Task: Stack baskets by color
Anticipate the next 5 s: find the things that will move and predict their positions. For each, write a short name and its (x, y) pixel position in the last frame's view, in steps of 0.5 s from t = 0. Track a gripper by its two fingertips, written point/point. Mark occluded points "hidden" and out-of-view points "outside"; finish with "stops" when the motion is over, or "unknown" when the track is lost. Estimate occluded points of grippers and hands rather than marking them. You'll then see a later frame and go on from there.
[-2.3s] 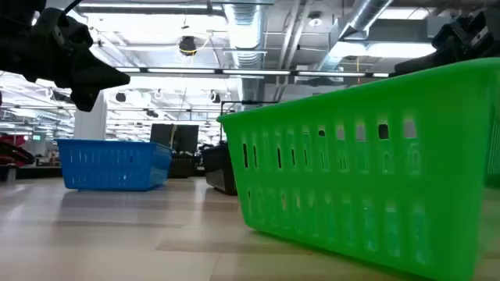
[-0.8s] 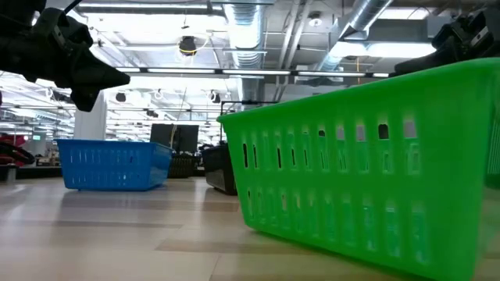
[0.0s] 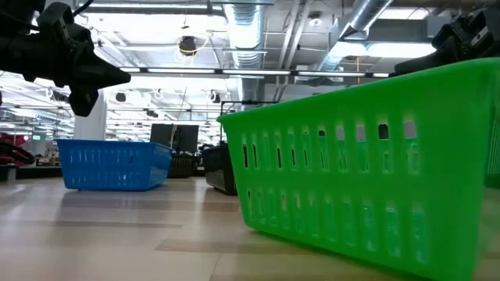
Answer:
robot's left gripper: (129, 80)/(129, 80) (130, 80)/(130, 80) (131, 80)/(131, 80) (134, 71)/(134, 70) (137, 10)/outside (167, 17)/outside (147, 36)/(160, 24) (133, 84)/(148, 78) (143, 125)/(155, 125) (139, 147)/(148, 153) (137, 148)/(147, 154)
robot's right gripper: (394, 72)/(388, 81) (393, 73)/(387, 81) (387, 66)/(384, 78) (386, 52)/(383, 67) outside/(392, 26) outside/(384, 9) (340, 28)/(350, 48) (299, 65)/(313, 81) (278, 65)/(292, 82) (280, 61)/(294, 78) (281, 61)/(294, 78)

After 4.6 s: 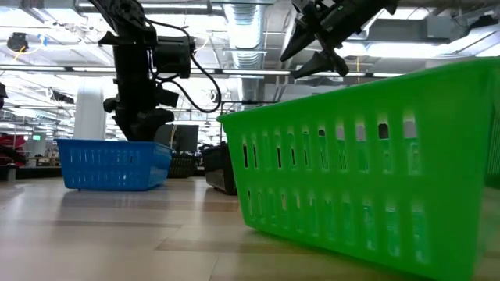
black plastic basket: (172, 165) (172, 165) (172, 165) (172, 165) (172, 165) (172, 165) (172, 165) (172, 165) (174, 165) (177, 166) (182, 167)
robot's left gripper: (139, 148)/(148, 154) (137, 148)/(147, 154) (137, 150)/(146, 155) (147, 149)/(153, 155) (153, 148)/(161, 150) (149, 171)/(156, 174) (180, 145)/(182, 144) (172, 140)/(175, 144) (151, 156)/(155, 160) (195, 152)/(203, 147) (223, 109)/(228, 103)
robot's right gripper: (280, 61)/(294, 78) (281, 61)/(294, 78) (281, 61)/(294, 78) (281, 61)/(294, 78) (281, 61)/(294, 78) (281, 61)/(294, 79) (280, 60)/(293, 78) (282, 62)/(295, 80) (282, 62)/(295, 80) (282, 62)/(295, 80) (290, 79)/(305, 93)

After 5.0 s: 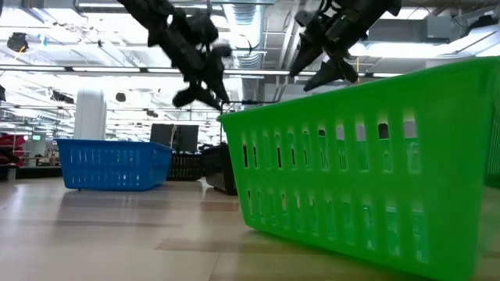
black plastic basket: (241, 169) (241, 169) (241, 169) (241, 169) (241, 169) (241, 169) (244, 168) (247, 163) (223, 98) (201, 103) (195, 125)
robot's left gripper: (223, 109)/(228, 103) (171, 107)/(174, 106) (140, 107)/(140, 107) (144, 149)/(144, 149) (169, 165)/(169, 165) (171, 143)/(171, 143) (170, 109)/(175, 107) (164, 99)/(176, 91) (161, 80)/(172, 71) (150, 63)/(160, 54) (148, 64)/(158, 55)
robot's right gripper: (290, 79)/(305, 93) (300, 108)/(316, 119) (284, 130)/(301, 142) (283, 128)/(300, 140) (283, 128)/(300, 140) (279, 146)/(298, 158) (269, 155)/(288, 166) (278, 165)/(281, 167) (235, 95)/(235, 95) (222, 110)/(222, 111) (218, 127)/(218, 128)

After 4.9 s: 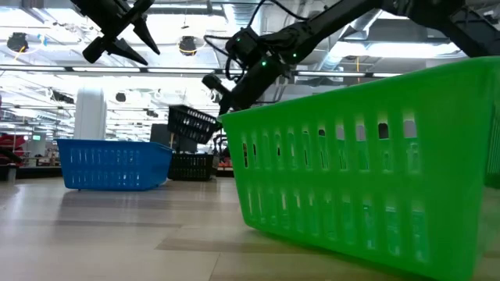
black plastic basket: (195, 125) (199, 126) (197, 123) (195, 129) (196, 136) (194, 141) (194, 155) (193, 163) stops
robot's right gripper: (215, 128)/(216, 128) (223, 131)/(224, 132) (215, 124)/(216, 125) (219, 127)/(220, 128) (214, 138)/(216, 139) (214, 140)/(217, 143) (211, 137)/(221, 144) (244, 75)/(257, 84) (357, 53)/(373, 55) outside outside

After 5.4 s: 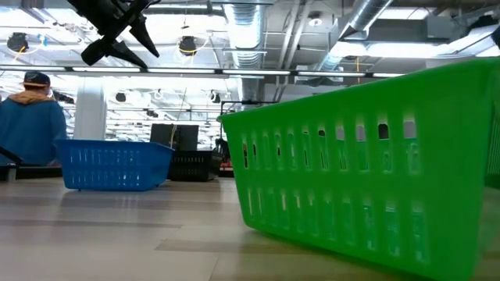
blue plastic basket: hidden hidden hidden hidden (395, 74) (395, 143) (395, 148) hidden hidden hidden hidden
robot's right gripper: outside outside outside (431, 34)/(431, 34) (411, 70)/(411, 70) (406, 119)/(406, 119) (414, 137)/(414, 137) (413, 145)/(417, 147) (397, 131)/(413, 138) (390, 99)/(408, 110) (439, 134)/(462, 138)

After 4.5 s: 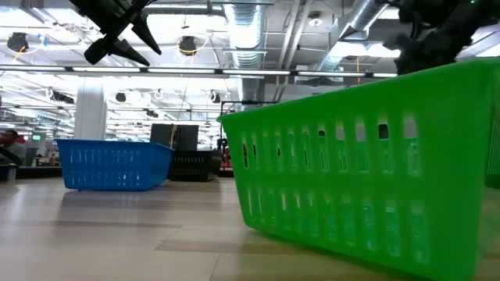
robot's right gripper: (390, 99)/(408, 110) (439, 134)/(462, 138) (454, 159)/(474, 155) (464, 164)/(465, 163) (375, 109)/(376, 109) (302, 102)/(302, 102) (287, 125)/(287, 125) (283, 128)/(283, 129) (286, 140)/(287, 140) (285, 140)/(288, 143) (283, 139)/(291, 144)

